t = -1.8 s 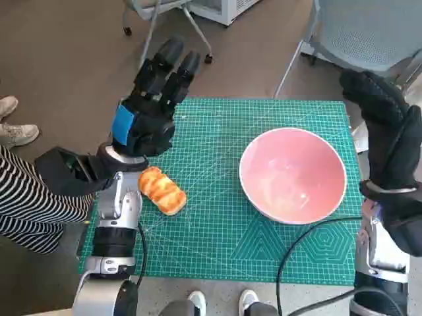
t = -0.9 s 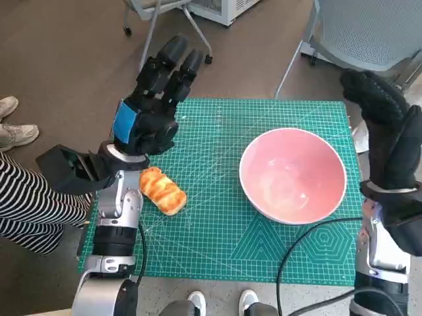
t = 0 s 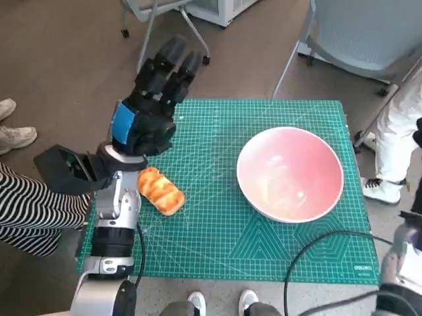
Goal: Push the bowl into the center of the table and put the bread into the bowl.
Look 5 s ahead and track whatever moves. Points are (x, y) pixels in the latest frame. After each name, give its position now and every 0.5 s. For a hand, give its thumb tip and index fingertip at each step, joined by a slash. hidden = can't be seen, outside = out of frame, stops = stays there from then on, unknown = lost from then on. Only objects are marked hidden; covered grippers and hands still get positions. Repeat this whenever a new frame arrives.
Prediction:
pink bowl: (293, 176) (293, 176) (293, 176) (286, 173) (280, 170) (269, 165) (256, 163) (247, 164) (243, 165) stops
left robot hand: (171, 128)/(181, 38) (167, 128)/(175, 38) (158, 129)/(162, 43) (153, 130)/(157, 43) (149, 131)/(153, 43) (144, 133)/(147, 45) (141, 136)/(142, 48) (140, 137)/(141, 49) (142, 137)/(143, 50) (146, 139)/(149, 54) (152, 147)/(159, 64)
right robot hand: (421, 145)/(420, 122) (421, 138)/(409, 128) (411, 149)/(382, 138) (391, 141)/(363, 130) (371, 132)/(343, 122) (355, 125)/(326, 116) (342, 121)/(311, 112) (330, 120)/(300, 112) (339, 112)/(306, 102) (376, 101)/(329, 79) (404, 108)/(335, 73)
human hand on the left: outside outside outside outside outside outside outside outside (9, 105)/(19, 105) (18, 97)/(28, 98) (15, 98)/(25, 99)

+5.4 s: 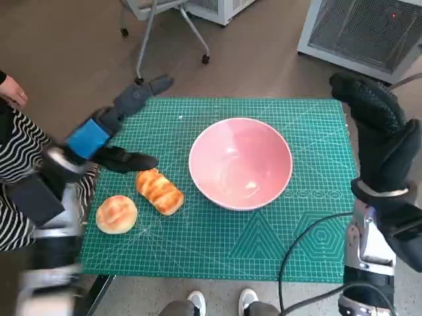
long striped bread: (162, 191) (162, 191) (162, 191) (162, 191) (162, 191) (164, 189) (161, 183) (167, 168) (195, 154) (223, 141) (235, 146)
left robot hand: (156, 162)/(171, 80) (127, 178)/(162, 112) (133, 191)/(175, 134) (136, 197)/(188, 156) (142, 193)/(185, 167) (145, 190)/(183, 172) (142, 183)/(176, 169) (146, 169)/(183, 154) (175, 158)/(213, 139) (203, 147)/(242, 124) (216, 149)/(254, 129)
right robot hand: (415, 121)/(335, 78) (415, 122)/(334, 80) (417, 122)/(336, 79) (417, 125)/(336, 81) (417, 129)/(337, 84) (418, 131)/(338, 86) (417, 133)/(338, 87) (417, 133)/(338, 89) (418, 134)/(338, 89) (420, 134)/(339, 90) (421, 136)/(340, 91)
human hand on the left: (13, 105)/(22, 108) (20, 99)/(30, 101) (15, 104)/(26, 101) (14, 105)/(28, 98) (13, 106)/(25, 101) (16, 103)/(26, 103) (15, 99)/(25, 100) (15, 95)/(24, 95) (14, 94)/(24, 94) stops
human hand on the right: outside outside outside (385, 60)/(383, 66) (331, 25)/(329, 32) (309, 7)/(308, 14) outside outside outside (218, 34)/(216, 39) (212, 33)/(209, 39)

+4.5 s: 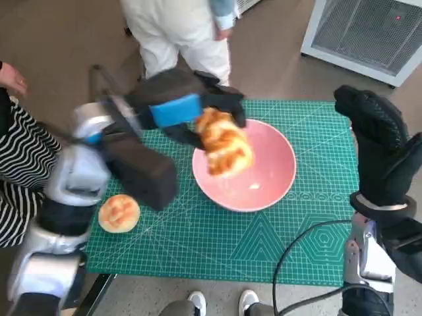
long striped bread: (223, 141) (235, 146) (247, 152) (232, 168) (244, 166) (243, 169) (236, 174) stops
left robot hand: (203, 147)/(242, 124) (216, 149)/(254, 129) (229, 152)/(265, 133) (220, 162)/(271, 128) (164, 162)/(220, 104) (123, 183)/(175, 121) (89, 209)/(135, 149) (93, 226)/(138, 168) (101, 233)/(143, 180) (108, 235)/(146, 193) (109, 233)/(146, 203)
human hand on the left: (13, 92)/(24, 93) (12, 93)/(22, 94) (11, 94)/(21, 94) (9, 93)/(19, 93) (8, 94)/(19, 93) (10, 97)/(21, 96) (13, 101)/(23, 99) (16, 93)/(30, 97) (13, 95)/(26, 99) stops
human hand on the right: (218, 34)/(216, 39) (212, 33)/(209, 39) (206, 32)/(203, 38) (206, 42)/(202, 48) (253, 47)/(251, 53) (292, 54)/(289, 61) (325, 63)/(322, 70) outside outside outside outside

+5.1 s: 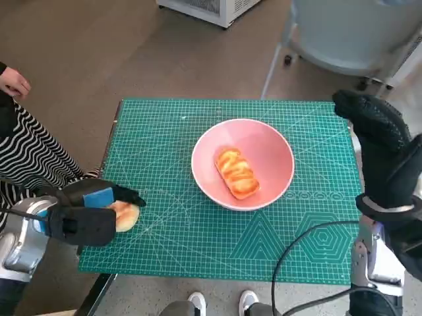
round bread bun: (119, 213) (115, 210) (120, 194) (167, 165) (222, 146) (255, 139) (261, 141) (259, 154) (259, 162) stops
left robot hand: (108, 231)/(144, 204) (109, 227)/(138, 204) (117, 211)/(143, 190) (160, 183)/(191, 163) (213, 164)/(247, 147) (246, 156)/(281, 143) (253, 155)/(287, 137) (251, 155)/(294, 122) (235, 139)/(277, 80) (210, 120)/(235, 43) (186, 115)/(194, 29)
right robot hand: (421, 136)/(338, 95) (421, 136)/(338, 94) (421, 135)/(339, 94) (419, 135)/(337, 94) (417, 135)/(336, 95) (418, 136)/(337, 95) (421, 138)/(340, 95) (421, 139)/(343, 94) (421, 135)/(344, 89) (419, 119)/(338, 74) (411, 93)/(327, 53)
human hand on the left: (13, 95)/(26, 96) (16, 94)/(28, 95) (19, 93)/(31, 94) (19, 94)/(30, 95) (14, 96)/(25, 98) (12, 96)/(22, 99) (13, 96)/(23, 97) (12, 95)/(22, 95) (13, 93)/(24, 94) (14, 89)/(24, 90) (13, 84)/(22, 84)

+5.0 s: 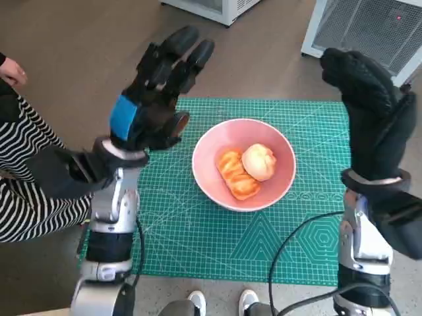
left robot hand: (186, 115)/(194, 29) (184, 124)/(191, 32) (193, 130)/(200, 39) (200, 126)/(204, 36) (202, 122)/(205, 30) (201, 120)/(202, 28) (202, 120)/(197, 24) (203, 123)/(194, 28) (207, 122)/(194, 29) (210, 121)/(196, 31) (212, 121)/(197, 32)
right robot hand: (411, 93)/(327, 53) (404, 80)/(322, 45) (405, 78)/(324, 44) (408, 79)/(327, 45) (409, 84)/(328, 49) (407, 86)/(327, 52) (400, 91)/(322, 58) (396, 94)/(320, 63) (391, 96)/(316, 66) (390, 98)/(316, 68) (390, 99)/(316, 69)
human hand on the left: (13, 84)/(22, 84) (13, 84)/(22, 86) (13, 87)/(22, 88) (15, 91)/(25, 93) (17, 101)/(28, 102) (10, 113)/(20, 114) (0, 119)/(5, 118) outside outside outside outside

